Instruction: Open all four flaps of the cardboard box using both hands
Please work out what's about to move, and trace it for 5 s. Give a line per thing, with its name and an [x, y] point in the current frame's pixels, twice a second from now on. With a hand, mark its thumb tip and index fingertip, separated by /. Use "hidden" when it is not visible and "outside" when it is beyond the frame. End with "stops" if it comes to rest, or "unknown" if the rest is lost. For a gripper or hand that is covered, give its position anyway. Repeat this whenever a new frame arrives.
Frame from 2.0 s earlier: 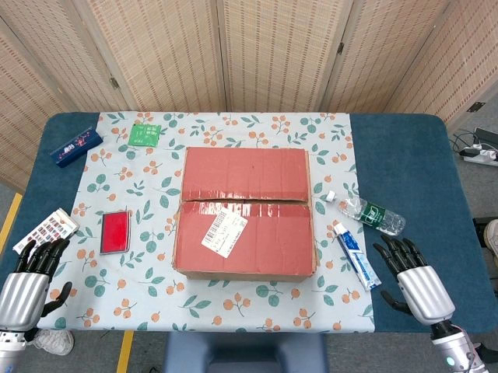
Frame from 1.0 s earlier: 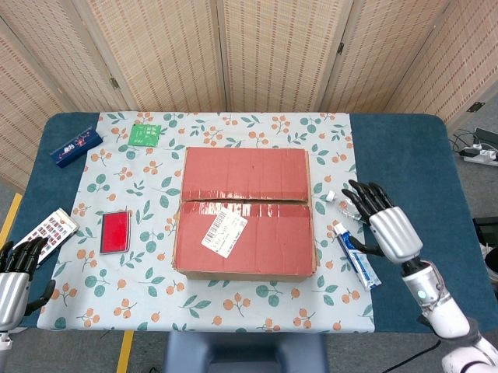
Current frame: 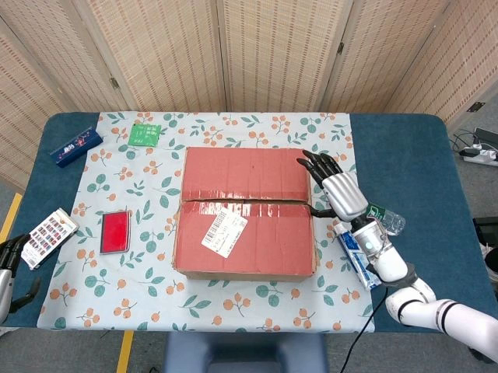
left robot hand: [39, 278]/[30, 235] [35, 278]/[26, 235] [32, 280]/[21, 237] [25, 277]/[12, 235] [22, 276]/[8, 234] [27, 275]/[15, 233] [34, 273]/[24, 231] [38, 274]/[27, 230] [40, 276]/[27, 231] stops
right robot hand: [308, 206]/[296, 159] [300, 200]/[289, 149] [292, 165]/[293, 112] [290, 129]/[295, 76] [294, 119]/[300, 68] [294, 130]/[298, 77] [322, 163]/[328, 108] [325, 191]/[322, 155] [312, 205]/[301, 180] [310, 208]/[295, 187] [313, 208]/[296, 192]

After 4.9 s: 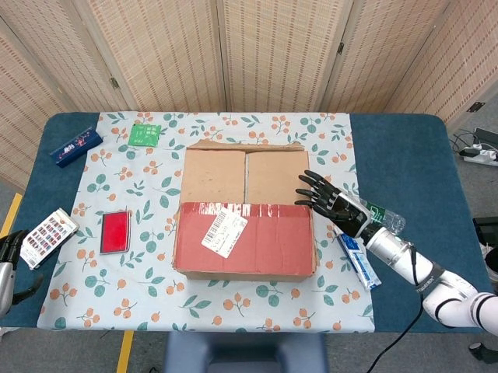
left robot hand: [42, 275]/[28, 231] [44, 274]/[30, 229] [47, 275]/[36, 229] [51, 274]/[40, 229] [54, 273]/[45, 228] stops
right robot hand: [314, 207]/[296, 190] [312, 214]/[293, 197] [317, 221]/[294, 200] [319, 256]/[283, 226] [325, 291]/[289, 270] [329, 315]/[297, 287] [323, 306]/[301, 260] [307, 272]/[290, 226] [284, 239]/[268, 229] [261, 235]/[254, 238] [250, 239]/[241, 234]

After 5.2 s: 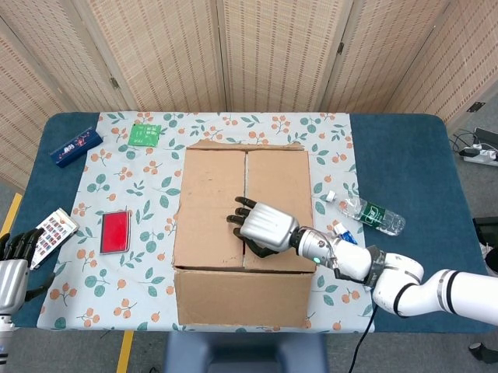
left robot hand: [54, 274]/[44, 228] [53, 274]/[43, 229] [53, 274]/[43, 229] [58, 274]/[49, 230] [60, 275]/[52, 231] [64, 276]/[58, 232] [67, 276]/[62, 232] [69, 277]/[65, 232] [69, 277]/[65, 232] [75, 273]/[72, 228] [94, 263]/[102, 220]
right robot hand: [246, 241]/[236, 233] [246, 240]/[237, 233] [251, 238]/[242, 232] [266, 229]/[257, 224] [283, 224]/[273, 217] [312, 220]/[300, 213] [344, 223]/[331, 216] [375, 229]/[362, 222] [388, 237]/[373, 228] [385, 242]/[368, 214] [395, 250]/[390, 213]

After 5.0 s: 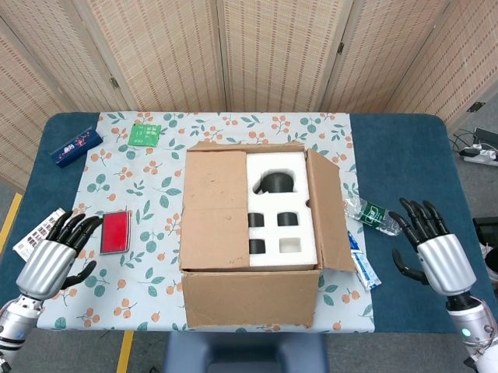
left robot hand: [94, 263]/[102, 220] [131, 242]/[152, 218] [164, 228]/[185, 219] [195, 218]/[213, 217] [218, 212]/[236, 211] [243, 225]/[258, 219] [253, 227]/[268, 225] [246, 226]/[261, 223] [239, 222]/[255, 212] [235, 217]/[251, 206] [228, 205]/[244, 194]
right robot hand: [395, 250]/[390, 213] [413, 250]/[412, 210] [432, 255]/[433, 213] [443, 260]/[445, 217] [444, 260]/[445, 218] [444, 262]/[446, 220] [451, 267]/[452, 225] [451, 268]/[454, 225] [448, 269]/[450, 226] [446, 269]/[446, 226] [441, 269]/[440, 227]

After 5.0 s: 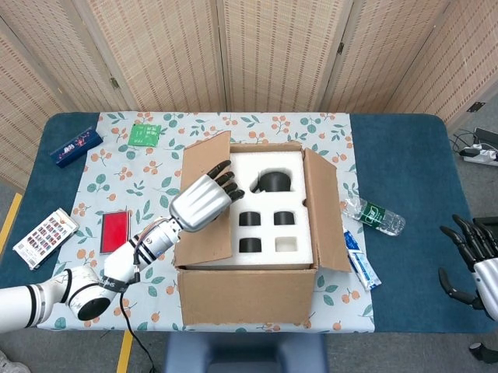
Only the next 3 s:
left robot hand: [228, 205]/[244, 194] [207, 189]/[223, 173] [182, 177]/[197, 159] [155, 169]/[169, 149] [124, 170]/[138, 148] [95, 180]/[108, 150] [46, 250]/[33, 204]
right robot hand: [441, 269]/[440, 227] [434, 267]/[433, 226] [430, 265]/[428, 225] [428, 264]/[426, 224] [425, 264]/[422, 224] [419, 264]/[416, 225] [423, 258]/[423, 218]

